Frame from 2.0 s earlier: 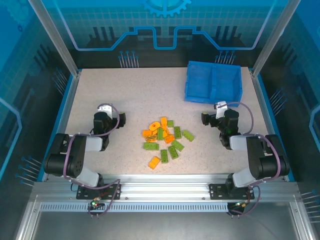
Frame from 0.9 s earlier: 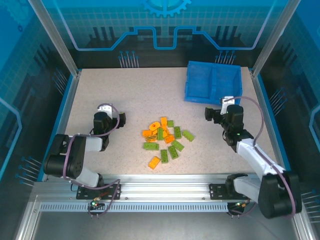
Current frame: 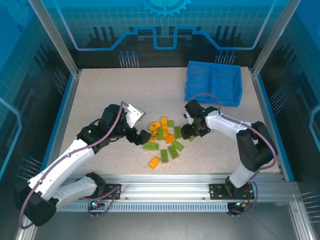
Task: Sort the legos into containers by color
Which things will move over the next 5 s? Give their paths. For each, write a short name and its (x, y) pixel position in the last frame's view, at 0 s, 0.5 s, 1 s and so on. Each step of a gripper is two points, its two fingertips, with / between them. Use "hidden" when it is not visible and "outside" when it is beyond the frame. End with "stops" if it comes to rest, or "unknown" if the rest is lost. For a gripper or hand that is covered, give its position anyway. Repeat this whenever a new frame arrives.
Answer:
green lego brick: (188, 136) (189, 136) hidden (223, 94) (227, 95) stops
orange lego brick: (154, 163) (154, 163) (154, 163) (154, 163) (154, 163) (154, 163) hidden hidden (194, 105) hidden hidden
robot's left gripper: (137, 121)/(150, 133) (137, 122)/(150, 134) (141, 118)/(154, 130) (142, 118)/(155, 129) (136, 121)/(152, 123) (144, 145)/(160, 146) (148, 160)/(158, 165) (155, 159)/(160, 162) (188, 109)/(194, 111) (199, 93)/(204, 94) (194, 91)/(201, 92)
robot's right gripper: (186, 135)/(196, 133) (188, 136)/(191, 135) (217, 89)/(221, 90) (221, 92)/(225, 94) (224, 91)/(229, 93) (186, 103)/(196, 104) (183, 118)/(195, 118) (185, 118)/(197, 118) (206, 112)/(220, 116) (214, 119)/(229, 125) (214, 124)/(229, 130)

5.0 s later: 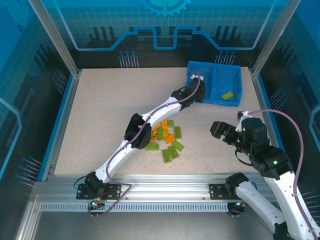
green lego brick: (173, 152) (173, 152) (173, 152) hidden hidden hidden (202, 111) hidden (221, 96) (219, 97) hidden
robot's left gripper: (194, 91)/(201, 92) (194, 92)/(201, 93) (175, 89)/(184, 95) (135, 129)/(146, 147) (136, 136)/(144, 156) (137, 137)/(145, 156) (139, 135)/(147, 155) (144, 122)/(157, 139) (134, 124)/(149, 134) (131, 132)/(148, 130) (142, 124)/(159, 120)
robot's right gripper: (214, 125)/(229, 130) (215, 126)/(230, 132) (197, 128)/(213, 130) (172, 152)/(184, 148) (172, 155)/(180, 152) (173, 155)/(176, 153) (180, 139)/(184, 138) (221, 94)/(224, 96) (220, 91)/(225, 93) (223, 91)/(230, 95) (185, 110)/(197, 111)

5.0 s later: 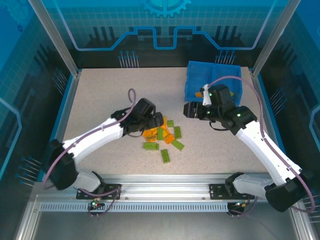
orange lego brick: (201, 94) (201, 94) (201, 94) (201, 94) (201, 94) (201, 94) hidden (204, 89) stops
orange lego brick: (163, 121) (163, 121) (163, 121) (163, 121) hidden hidden hidden (191, 91) stops
robot's left gripper: (142, 125)/(159, 120) (161, 116)/(171, 115) (158, 118)/(167, 117) (160, 122)/(164, 122) (185, 99)/(190, 100) (196, 87)/(201, 89) (193, 84)/(202, 87) (194, 77)/(204, 81) (139, 105)/(152, 122) (129, 136)/(138, 156) (131, 138)/(140, 158)
robot's right gripper: (186, 109)/(197, 110) (182, 127)/(196, 126) (185, 130)/(199, 128) (185, 130)/(199, 128) (197, 124)/(213, 125) (212, 128)/(228, 131) (214, 131)/(230, 134) (205, 130)/(222, 132) (177, 131)/(193, 129) (174, 130)/(186, 130) (177, 132)/(181, 132)

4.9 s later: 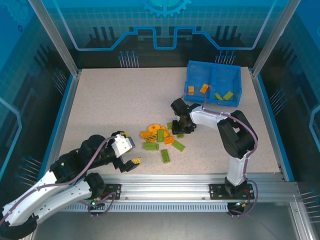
green lego brick: (179, 132) hidden hidden (223, 89) stops
robot's left gripper: (131, 138)/(140, 158) (131, 136)/(141, 156) (130, 135)/(140, 154) (125, 134)/(137, 153) (126, 135)/(138, 153) stops
robot's right gripper: (175, 133)/(182, 132) (191, 114)/(196, 114) (229, 85)/(233, 87) (222, 84)/(228, 87) (222, 87)/(229, 90) (182, 107)/(193, 107) (167, 123)/(178, 120) (169, 127)/(175, 126) (177, 118)/(182, 117) (223, 89)/(227, 92) (221, 81)/(226, 84)

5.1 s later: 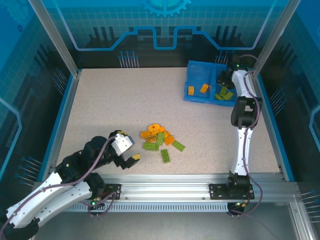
robot's left gripper: (127, 136)/(139, 154) (122, 130)/(138, 143) (133, 130)/(152, 131) (136, 136)/(150, 132) (137, 136)/(149, 133) (139, 136)/(149, 133) (142, 134)/(145, 134) (168, 103)/(172, 103) (197, 89)/(201, 90) (201, 82)/(204, 83) (197, 83)/(206, 86)
robot's right gripper: (219, 82)/(226, 86) (220, 89)/(227, 93) (203, 98)/(216, 104) (184, 121)/(197, 123) (184, 123)/(198, 125) (185, 123)/(199, 125) (185, 122)/(199, 125) (187, 119)/(201, 120) (202, 122)/(218, 125) (204, 127)/(220, 131) (203, 130)/(220, 133)

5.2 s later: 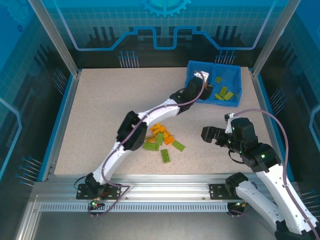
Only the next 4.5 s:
green lego brick: (178, 145) (178, 145) (178, 145) hidden hidden hidden hidden (223, 81) (224, 84) (224, 85)
robot's left gripper: (198, 82)/(208, 86) (158, 83)/(173, 95) (135, 127)/(143, 150) (137, 139)/(143, 160) (137, 138)/(143, 160) (136, 136)/(143, 157) (135, 136)/(143, 157) (131, 132)/(141, 151) (129, 128)/(143, 144) (136, 121)/(154, 123)
robot's right gripper: (204, 130)/(221, 134) (192, 134)/(208, 136) (178, 150)/(194, 146) (175, 150)/(184, 146) (179, 149)/(184, 147) (194, 126)/(199, 126) (221, 91)/(225, 93) (219, 78)/(225, 80) (219, 87)/(226, 90) (201, 106)/(212, 110)

